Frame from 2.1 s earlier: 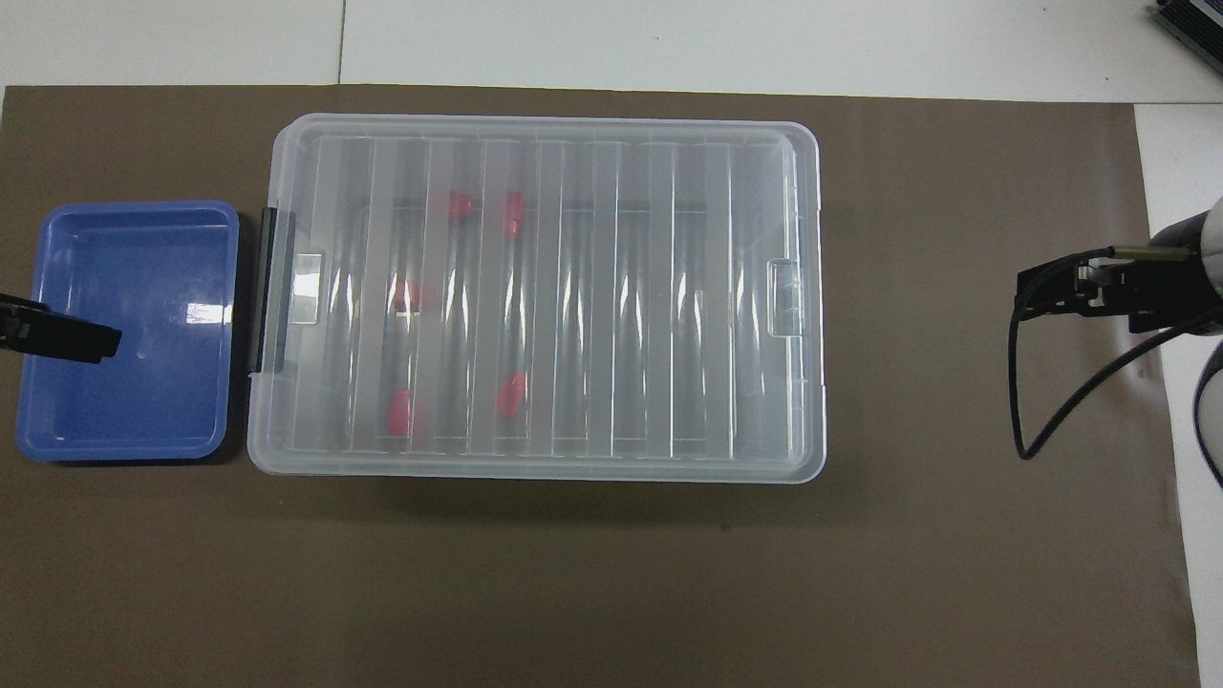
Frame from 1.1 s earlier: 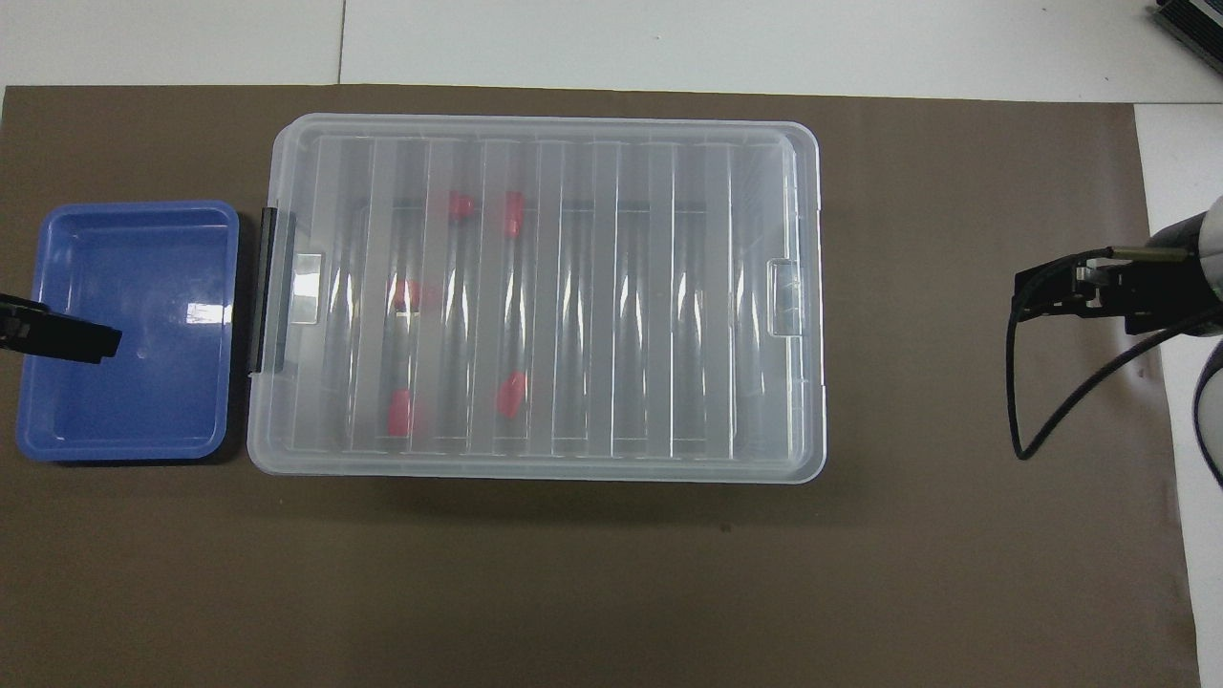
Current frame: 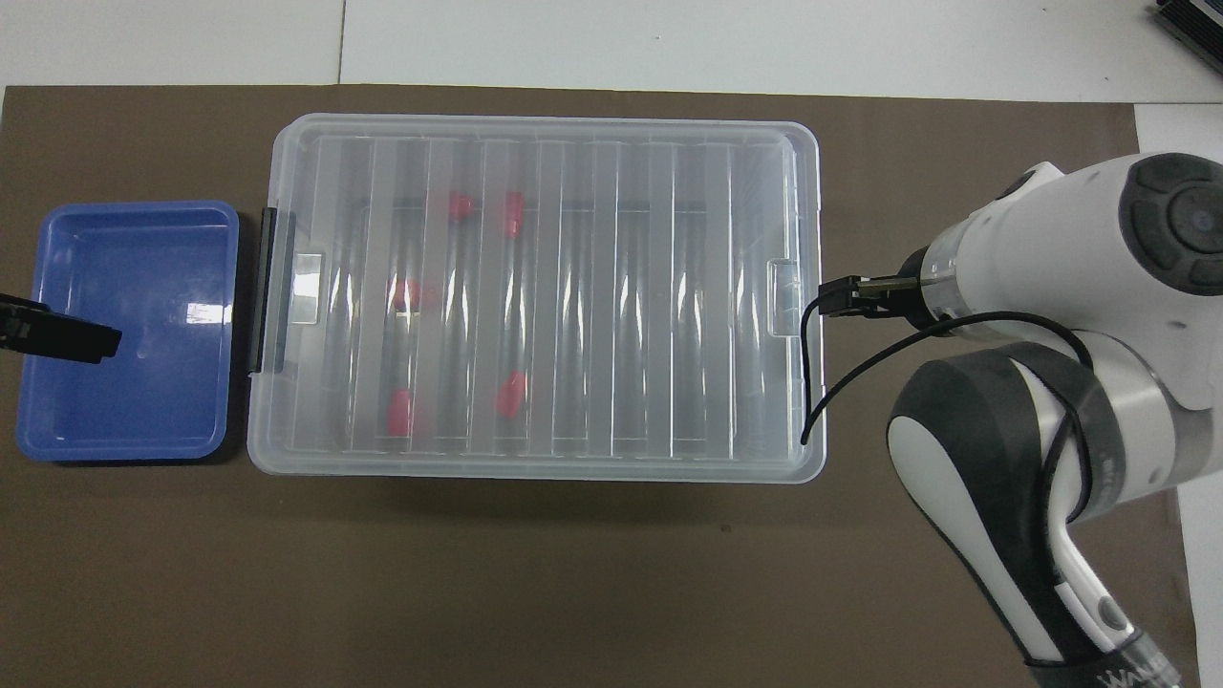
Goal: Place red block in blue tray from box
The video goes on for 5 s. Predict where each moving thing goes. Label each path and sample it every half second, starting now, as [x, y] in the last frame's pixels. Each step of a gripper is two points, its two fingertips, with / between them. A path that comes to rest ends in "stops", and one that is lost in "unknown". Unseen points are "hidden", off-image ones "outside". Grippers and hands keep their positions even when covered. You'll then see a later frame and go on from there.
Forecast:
clear plastic box lid: [547, 296] [547, 296] [547, 296] [554, 296] [587, 294] [623, 294] [673, 294] [729, 297] [750, 298] [754, 300] [761, 300]
robot's left gripper: [105, 340]/outside [105, 340]/outside [109, 343]/[1, 314] [116, 343]/[9, 314] [182, 310]/[69, 310] [266, 280]/[158, 300] [319, 275]/[221, 299] [361, 266]/[276, 308] [418, 260]/[343, 296] [426, 270]/[357, 303] [431, 273]/[367, 302]
robot's right gripper: [926, 307]/[839, 306] [891, 302]/[809, 303] [884, 308]/[804, 309] [894, 310]/[814, 311] [936, 299]/[856, 304] [964, 295]/[885, 301] [1005, 290]/[926, 300] [1060, 293]/[984, 307] [1079, 298]/[1004, 315] [1081, 300]/[1006, 317] [1089, 301]/[1014, 319]

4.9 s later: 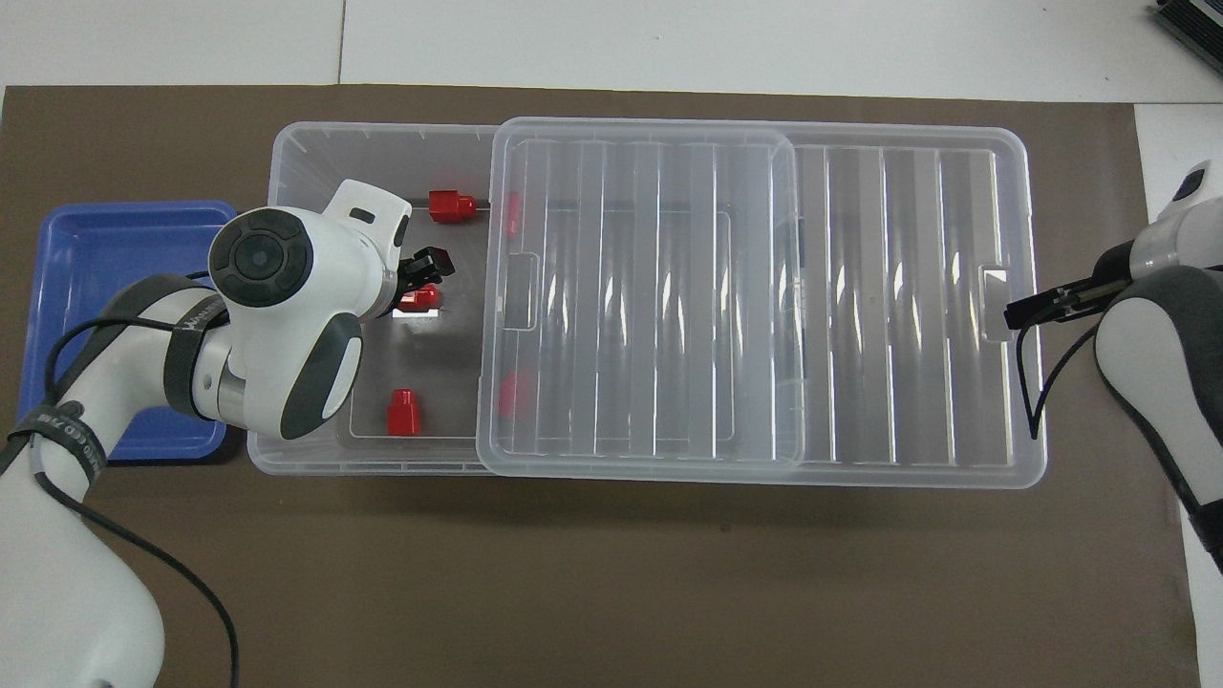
red block: [413, 296] [413, 296] [413, 296] [413, 296] [410, 299] [397, 299] [377, 285] [340, 276] [268, 278] [101, 290] [52, 311]
robot's left gripper: [432, 272]/[367, 301] [428, 259]/[380, 306] [417, 256]/[386, 314] [419, 269]/[390, 327] [418, 272]/[392, 323] [405, 283]/[393, 305] [382, 267]/[367, 289] [355, 253]/[336, 278] [266, 266]/[234, 282] [91, 287]/[54, 290] [81, 306]/[47, 305]
robot's right gripper: [1088, 301]/[1013, 318] [1091, 301]/[1016, 319] [1102, 321]/[1016, 332] [1113, 323]/[1012, 323] [1143, 332]/[1033, 327] [1141, 340]/[1031, 336] [1149, 330]/[1038, 325] [1157, 330]/[1047, 323] [1157, 330]/[1047, 323] [1155, 323]/[1046, 317] [1125, 288]/[1064, 281]

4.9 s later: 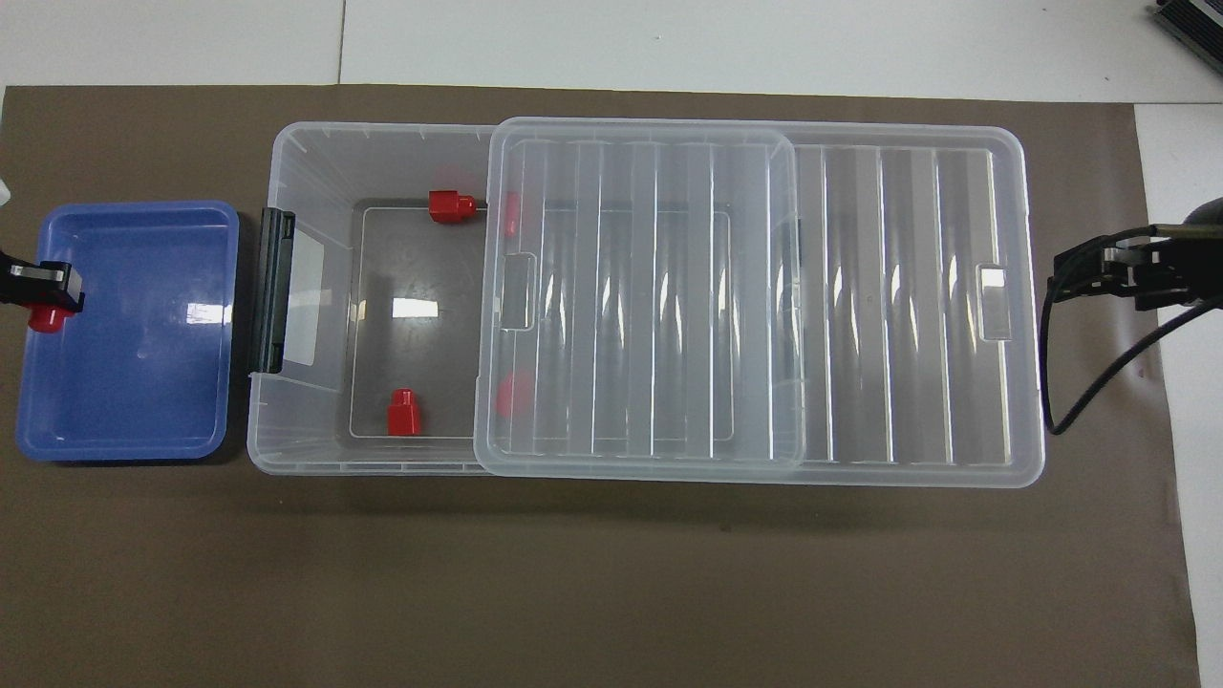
clear plastic box lid: [757, 300] [757, 300] [755, 297] [756, 298] [757, 298] [754, 298] [723, 298] [642, 297] [596, 296] [563, 296] [555, 296]
red block: [50, 310] [67, 316] [106, 321] [126, 323] [114, 327] [110, 322] [153, 301] [141, 302] [150, 317] stops
robot's left gripper: [77, 303]/[43, 303] [95, 303]/[63, 303] [119, 312]/[90, 315] [148, 305]/[126, 320] [125, 309]/[109, 331] [114, 306]/[110, 332] [168, 280]/[176, 305] [141, 287]/[148, 312] [149, 303]/[152, 328] [150, 302]/[153, 327] [146, 287]/[150, 345]
robot's right gripper: [1135, 293]/[1060, 285] [1078, 270]/[1077, 270] [1029, 248]/[1028, 248] [1041, 236]/[1041, 236] [1038, 236]/[1038, 236] [1029, 235]/[1029, 235] [990, 245]/[989, 245] [925, 254]/[924, 254] [873, 270]/[873, 270] [841, 279]/[840, 280] [833, 282]/[832, 282]

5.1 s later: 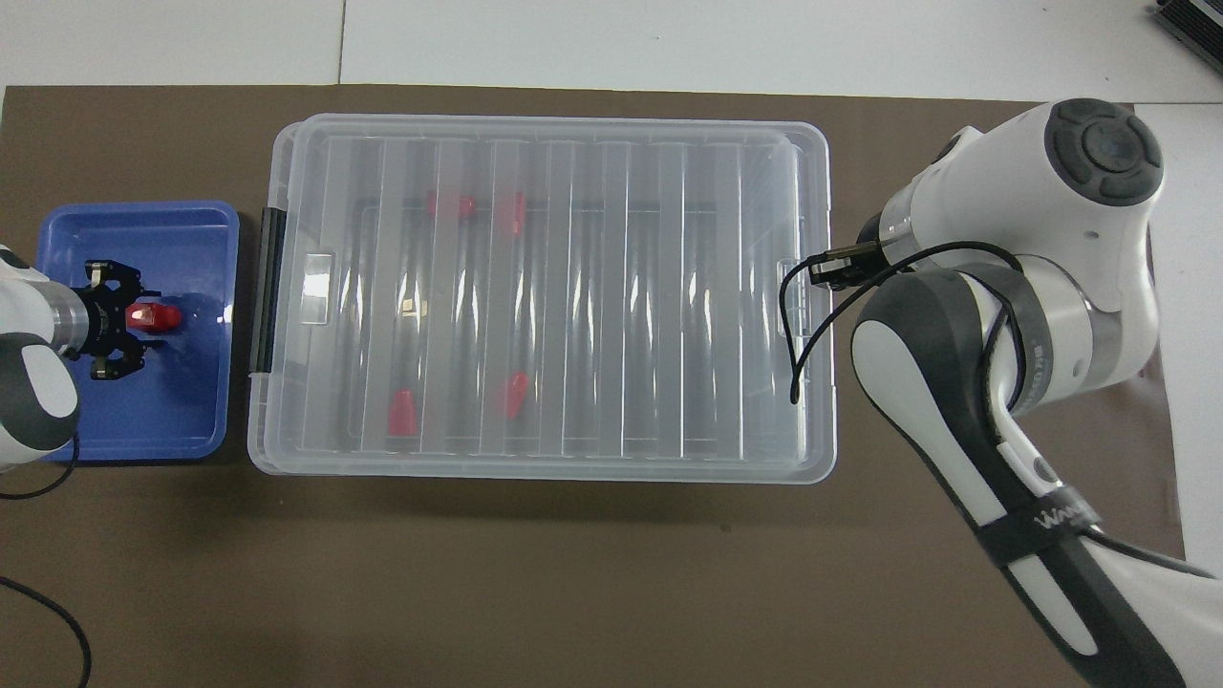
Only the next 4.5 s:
robot's left gripper: [145, 285]/[148, 348] [105, 272]/[105, 344] [36, 253]/[2, 335] [28, 304]/outside [127, 317]/[30, 332] [172, 331]/[68, 335] [179, 333]/[74, 335] [177, 342]/[72, 343] [169, 342]/[64, 343] [162, 342]/[56, 344]
robot's right gripper: [832, 282]/[831, 282] [832, 286]/[832, 286] [887, 284]/[886, 284] [957, 288]/[956, 288] [1032, 287]/[990, 286] [1143, 303]/[1036, 296] [1172, 321]/[1059, 314] [1165, 321]/[1052, 314] [1166, 329]/[1052, 322] [1168, 334]/[1055, 327]

